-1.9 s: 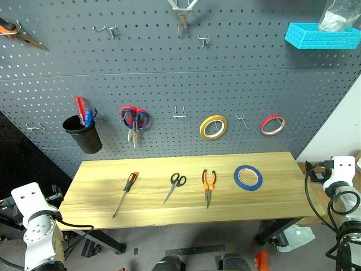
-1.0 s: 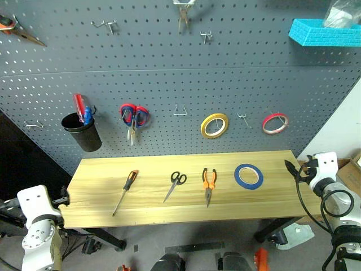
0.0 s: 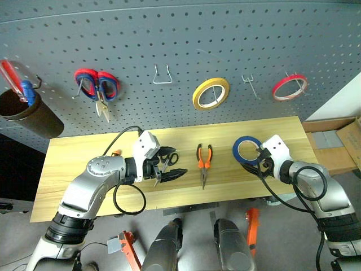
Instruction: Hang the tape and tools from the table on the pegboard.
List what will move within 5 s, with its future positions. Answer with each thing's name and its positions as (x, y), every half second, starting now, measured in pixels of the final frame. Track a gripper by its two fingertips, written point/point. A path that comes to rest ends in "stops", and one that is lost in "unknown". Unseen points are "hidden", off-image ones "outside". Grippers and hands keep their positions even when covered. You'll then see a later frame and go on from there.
blue tape roll: (248, 151) (247, 146) (249, 144) (259, 136) (262, 95) (252, 85) (243, 82) (236, 81) (234, 82) (232, 82) (231, 83)
orange-handled pliers: (204, 165) (202, 161) (202, 161) (200, 160) (196, 158) (195, 158) (195, 158) (194, 157) (193, 156) (192, 155) (189, 155)
small black-handled scissors: (166, 166) (162, 163) (161, 163) (160, 162) (157, 161) (156, 161) stops
black and orange screwdriver: (109, 175) (106, 173) (105, 173) (104, 174) (100, 175) (98, 175) (98, 175) (98, 175) stops
left gripper: (176, 150)/(188, 171) (190, 158)/(191, 186) (187, 156)/(189, 184) (190, 146)/(194, 174) (196, 124)/(205, 152) (191, 110)/(203, 137) (166, 121)/(178, 146) (144, 136)/(153, 160) (139, 140)/(147, 164) (135, 145)/(142, 169) (135, 145)/(142, 169)
right gripper: (240, 163)/(257, 149) (230, 164)/(244, 150) (239, 155)/(244, 150) (246, 152)/(251, 146) (242, 116)/(249, 108) (233, 104)/(241, 97) (220, 125)/(235, 113) (205, 143)/(225, 130) (196, 152)/(213, 139) (187, 161)/(201, 148) (179, 156)/(191, 146)

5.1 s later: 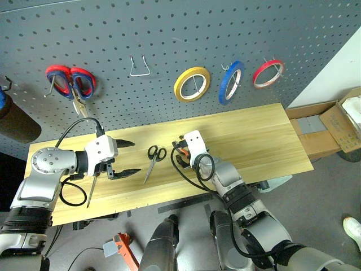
blue tape roll: (231, 83) (228, 83) (224, 83) (225, 83) (227, 83) (228, 83) (232, 83) (238, 84) (241, 84) (238, 83) (237, 83)
orange-handled pliers: (188, 156) (185, 152) (183, 136) (161, 96) (139, 55) (121, 23) (126, 26) (131, 29) (133, 35) (134, 41) (145, 53)
black and orange screwdriver: (95, 176) (94, 177) (93, 178) (93, 177) (94, 177) (95, 176) (98, 174) (100, 172) stops
left gripper: (135, 145)/(142, 169) (136, 144)/(143, 169) (126, 142)/(139, 163) (118, 135)/(135, 153) (109, 127)/(131, 142) (102, 121)/(127, 134) (110, 113)/(135, 127) (118, 108)/(143, 123) (118, 106)/(143, 120) (121, 105)/(145, 120) (125, 102)/(148, 118)
right gripper: (177, 156)/(189, 145) (179, 152)/(186, 148) (179, 142)/(187, 135) (151, 98)/(166, 88) (122, 55)/(146, 41) (99, 20)/(127, 4) (109, 25)/(135, 10) (117, 29)/(141, 16) (122, 39)/(143, 24) (125, 46)/(146, 31) (129, 59)/(154, 40)

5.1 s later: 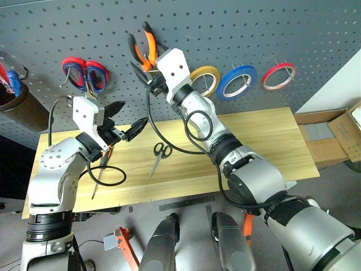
blue tape roll: (236, 83) (236, 84) (237, 83) (236, 83) (234, 83) (235, 84) (236, 85) (236, 91) (237, 104) (235, 107) (235, 107)
orange-handled pliers: (147, 55) (147, 55) (146, 56) (145, 56) (145, 57) (146, 57) (146, 58) (153, 66) (166, 80) (168, 84) (167, 84)
small black-handled scissors: (160, 158) (159, 158) (158, 159) (157, 159) (158, 159) (157, 159) (145, 150) (118, 128) (98, 110) (98, 107) (101, 113)
black and orange screwdriver: (102, 171) (101, 171) (100, 172) (100, 172) (100, 172) (100, 172) (101, 172) (106, 173) (112, 177) stops
left gripper: (126, 102)/(148, 117) (127, 104)/(149, 119) (133, 130)/(155, 141) (142, 163)/(162, 169) (148, 164)/(161, 167) (151, 163)/(156, 164) (140, 155)/(145, 156) (115, 136)/(120, 136) (97, 122)/(103, 122) (97, 118)/(103, 118) (99, 122)/(105, 122)
right gripper: (130, 62)/(156, 42) (153, 68)/(180, 43) (177, 104)/(197, 76) (202, 155)/(211, 128) (200, 171)/(207, 141) (201, 170)/(208, 141) (201, 161)/(208, 132) (201, 153)/(206, 119) (201, 142)/(205, 108) (198, 142)/(201, 107) (197, 144)/(199, 110)

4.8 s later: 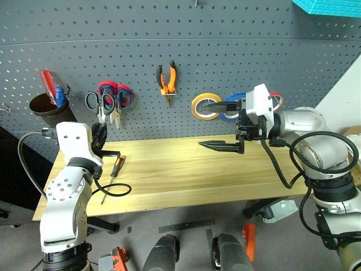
blue tape roll: (235, 107) (235, 107) (235, 107) (233, 107) (232, 107) (235, 107) (236, 103) (237, 94) (231, 90) (231, 90) (235, 91)
orange-handled pliers: (168, 84) (167, 84) (166, 84) (165, 84) (164, 84) (167, 84) (164, 80) (156, 69) (146, 67) (145, 67) (153, 66)
small black-handled scissors: (101, 113) (102, 112) (106, 115) (108, 117) (110, 109) (113, 107) (109, 104) (97, 98) (86, 97) (84, 97) (91, 95)
black and orange screwdriver: (113, 178) (113, 178) (112, 178) (112, 179) (112, 179) (113, 178) (111, 177) (106, 175) (106, 177) (93, 179) (44, 174)
left gripper: (99, 123)/(104, 123) (100, 121)/(105, 121) (103, 123)/(109, 124) (102, 125)/(110, 125) (91, 124)/(117, 123) (80, 144)/(109, 142) (86, 159)/(111, 160) (96, 161)/(118, 162) (105, 163)/(116, 163) (91, 162)/(100, 163) (38, 155)/(48, 155)
right gripper: (198, 143)/(201, 108) (195, 145)/(197, 111) (193, 147)/(195, 113) (187, 143)/(190, 107) (187, 142)/(189, 105) (187, 149)/(192, 117) (175, 156)/(187, 134) (161, 158)/(176, 138) (153, 155)/(168, 131) (149, 160)/(161, 132) (153, 153)/(161, 121)

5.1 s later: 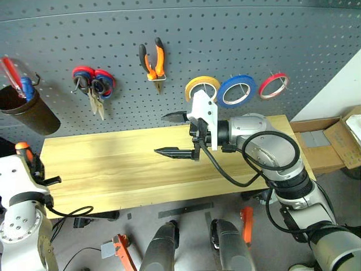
blue tape roll: (236, 91) (248, 97) (247, 97) (239, 97) (234, 97) (235, 100) (233, 100) (232, 101) (231, 106) (228, 111) (227, 116)
orange-handled pliers: (155, 66) (171, 68) (170, 68) (160, 71) (154, 72) (159, 76) (157, 76) (157, 77) (159, 83) (161, 90) (163, 97)
small black-handled scissors: (92, 94) (109, 91) (109, 91) (99, 95) (94, 98) (101, 99) (99, 100) (99, 101) (103, 106) (109, 111) (114, 116)
black and orange screwdriver: (32, 172) (0, 116) (9, 71) (16, 50) (0, 59) (0, 76) (11, 79) (19, 95) (37, 102) (48, 106) (57, 112)
left gripper: (26, 154)/(36, 154) outside (0, 35)/(3, 33) (5, 15)/(12, 12) outside outside (3, 50)/(10, 48) (5, 45)/(27, 42) (31, 8)/(83, 20) (105, 120)/(134, 125) (92, 158)/(121, 156)
right gripper: (154, 150)/(161, 119) (149, 144)/(153, 110) (148, 139)/(153, 106) (146, 126)/(153, 90) (146, 128)/(152, 91) (144, 132)/(151, 94) (143, 134)/(149, 97) (147, 129)/(153, 92) (165, 109)/(176, 72) (199, 137)/(212, 111) (212, 147)/(230, 136)

